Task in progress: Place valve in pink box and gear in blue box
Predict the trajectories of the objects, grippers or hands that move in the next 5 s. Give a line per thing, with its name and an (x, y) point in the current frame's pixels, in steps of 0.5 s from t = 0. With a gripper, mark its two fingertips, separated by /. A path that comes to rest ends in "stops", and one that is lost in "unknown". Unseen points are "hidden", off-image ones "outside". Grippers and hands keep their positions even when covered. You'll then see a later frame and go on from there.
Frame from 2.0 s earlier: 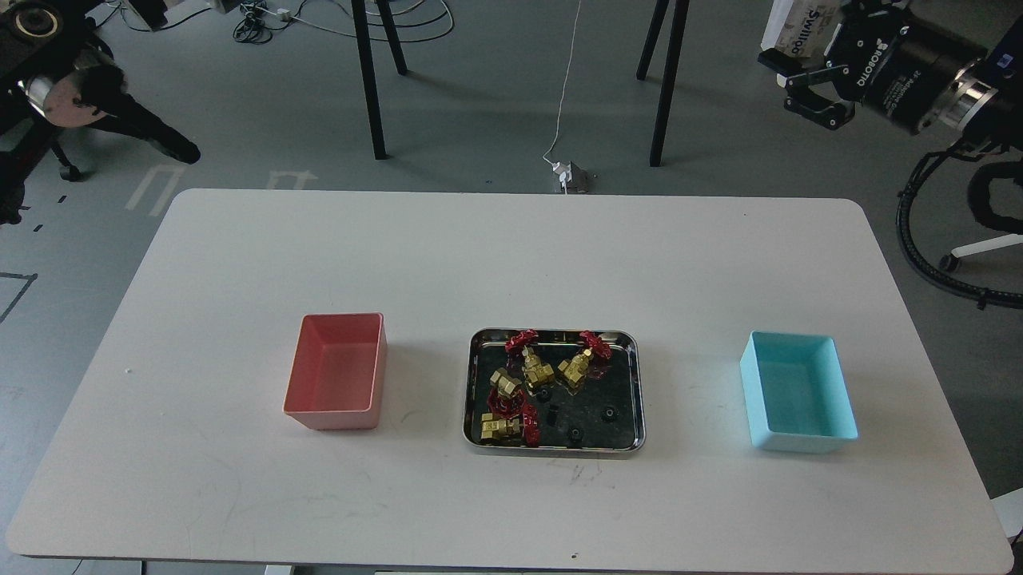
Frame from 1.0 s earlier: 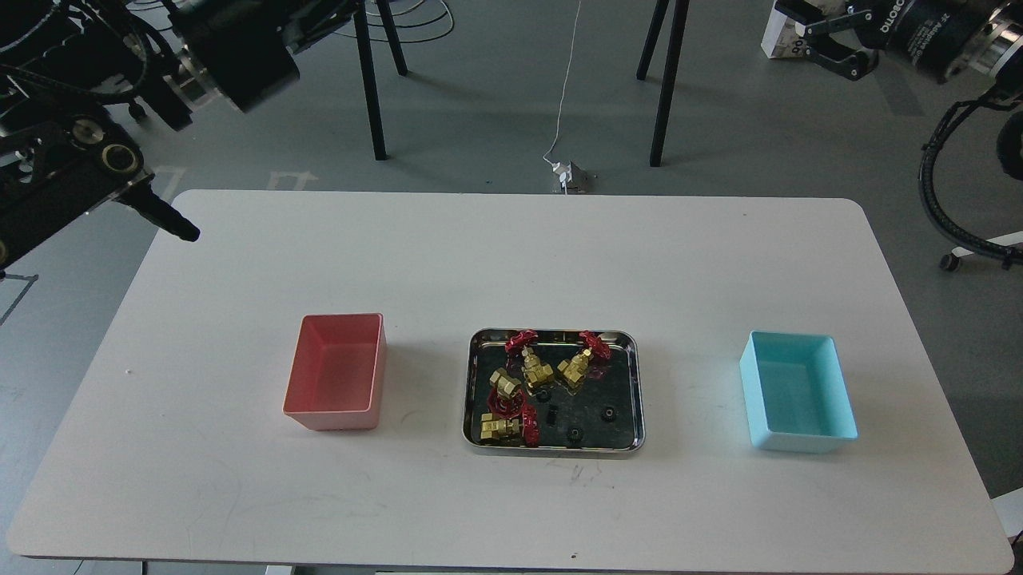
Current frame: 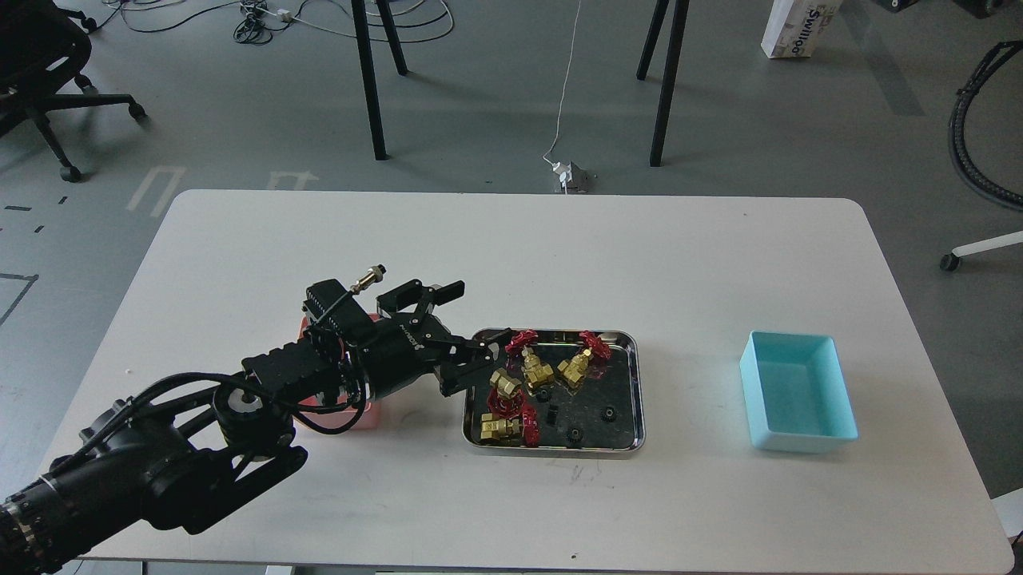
brass valve with red handle: (505, 390) (505, 390) (505, 390) (507, 388) (457, 300) (361, 316) (332, 354) (329, 372) stops
robot's left gripper: (506, 344)/(461, 302) (541, 394)/(493, 361) (530, 400)/(493, 375) (517, 395)/(511, 391) (489, 305)/(483, 301) (351, 326)/(343, 323) (339, 360)/(290, 339) (268, 131)/(223, 151) outside outside outside
robot's right gripper: outside outside outside outside outside outside outside (667, 21)/(693, 81) (574, 375)/(620, 343) (586, 421)/(617, 384) (605, 410)/(629, 376)

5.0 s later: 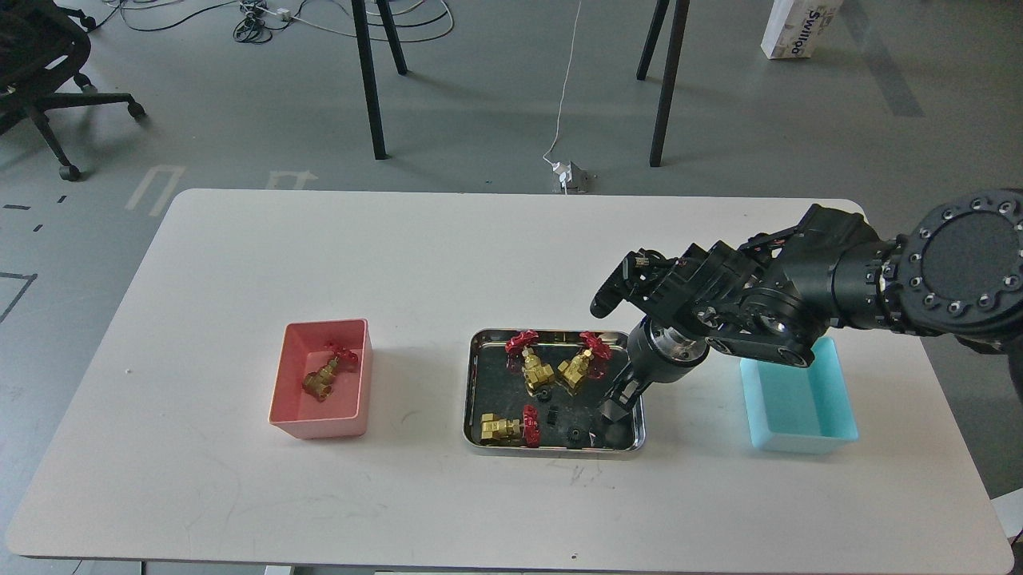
small black gear: (609, 414) hidden hidden hidden hidden hidden (599, 431) (551, 363) (656, 368) (795, 395) (804, 432)
robot's right gripper: (605, 409)/(629, 375) (602, 416)/(627, 382) (594, 417)/(618, 384) (589, 436)/(613, 404) (593, 429)/(614, 402) (598, 427)/(612, 409) (605, 420)/(608, 416) (544, 347)/(546, 345) (727, 316)/(731, 316) (794, 399)/(812, 399) (757, 299)/(796, 311)

